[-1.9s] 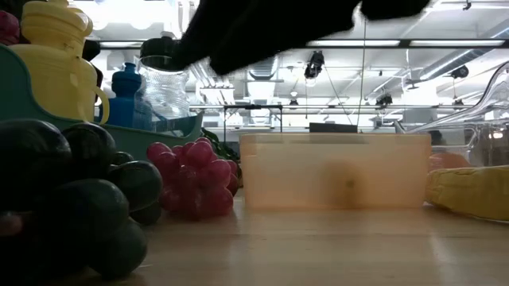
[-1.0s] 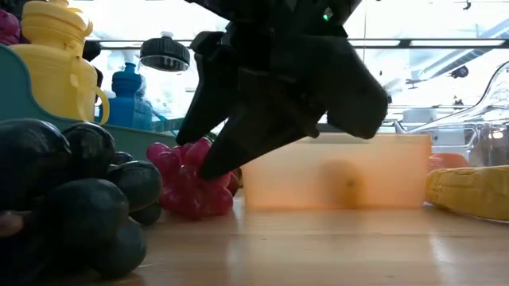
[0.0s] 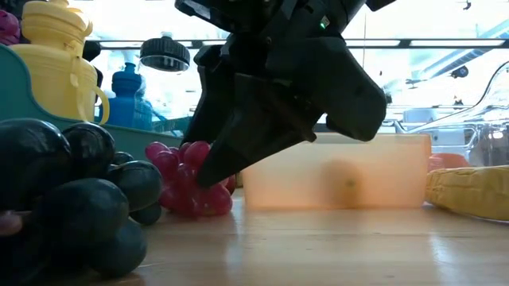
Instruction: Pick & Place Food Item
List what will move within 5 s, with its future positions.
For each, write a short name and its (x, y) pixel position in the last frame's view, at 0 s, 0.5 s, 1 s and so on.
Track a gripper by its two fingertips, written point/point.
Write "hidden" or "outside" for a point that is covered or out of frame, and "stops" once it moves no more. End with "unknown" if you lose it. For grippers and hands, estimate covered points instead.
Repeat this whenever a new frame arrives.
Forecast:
red grape bunch: (192, 179) (190, 178) (190, 175) (190, 166) (191, 157) (183, 176) (181, 181) stops
robot's right gripper: (205, 171)/(190, 149) (200, 164)/(193, 154) (197, 160)/(195, 157) (196, 158)/(195, 157) (204, 123)/(203, 122) (205, 33)/(205, 34) outside (195, 29)/(197, 52) (181, 17)/(211, 79) (167, 55)/(227, 132) (156, 109)/(222, 162)

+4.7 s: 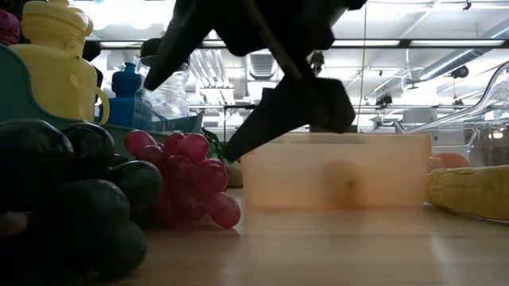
red grape bunch: (181, 181) (181, 181) (180, 181) (177, 182) (174, 182) (173, 183) (183, 182) (186, 180) (181, 171) (177, 138) (191, 71)
robot's right gripper: (161, 88)/(228, 151) (156, 114)/(222, 165) (178, 60)/(243, 111) (160, 69)/(248, 132) (129, 115)/(223, 154) (134, 151)/(221, 182) (145, 177)/(232, 201) (153, 174)/(206, 190) (156, 173)/(195, 184) (155, 155)/(193, 167) (160, 58)/(195, 78)

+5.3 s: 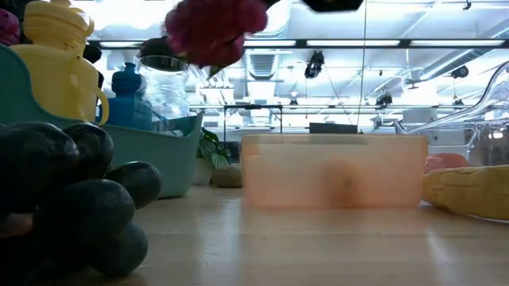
red grape bunch: (215, 28) (272, 10) (298, 16) (306, 31) (312, 78) (318, 129) (323, 161) (326, 165) stops
orange fruit: (340, 184) (340, 184) (340, 184) (340, 184) (340, 184) (354, 184) (369, 183) (384, 182) (391, 182) stops
robot's right gripper: (206, 18)/(236, 38) (287, 4)/(305, 15) (300, 29)/(310, 34) (305, 42)/(310, 50) (324, 99)/(322, 109) (313, 126)/(313, 134) (312, 119)/(311, 134) (299, 55)/(300, 81) outside/(307, 16) outside outside

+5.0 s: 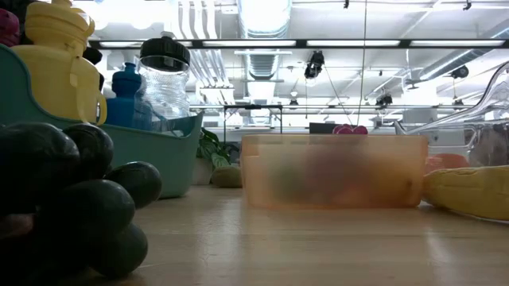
black grape bunch: (72, 199) (72, 199) (72, 199) (72, 199) (72, 199) (72, 199) (73, 201) (76, 208) (83, 203) (77, 179) (69, 139)
robot's right gripper: outside outside outside outside outside/(166, 33) outside/(162, 103) outside/(113, 134) outside/(125, 216) outside/(135, 242) outside/(101, 237) outside/(50, 187)

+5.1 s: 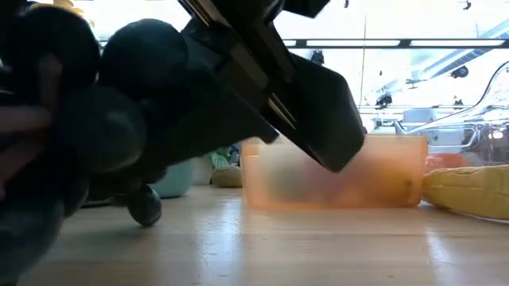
black grape bunch: (68, 126) (68, 68) (169, 0) (249, 0) (293, 2) (292, 8) hidden (278, 0) (294, 46) (314, 104) (322, 137)
robot's right gripper: outside/(45, 175) outside outside outside outside (272, 6)/(281, 9) outside outside (300, 41)/(301, 47) (311, 107)/(313, 112) (306, 117)/(314, 130)

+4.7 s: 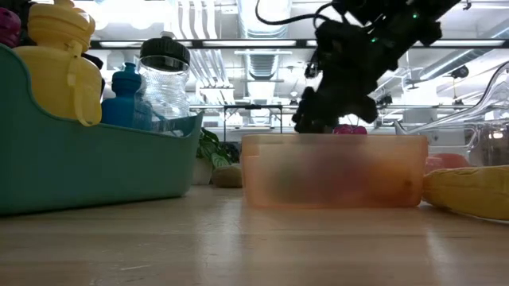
black grape bunch: (322, 127) (322, 144) (322, 161) stops
robot's right gripper: (307, 115)/(311, 122) (304, 115)/(314, 131) (299, 108)/(310, 127) (293, 73)/(302, 96) (338, 55)/(354, 77) (382, 76)/(415, 86) (412, 118)/(456, 123) (426, 136)/(474, 141) (422, 146)/(468, 150) (427, 162)/(475, 161) (425, 179)/(472, 175)

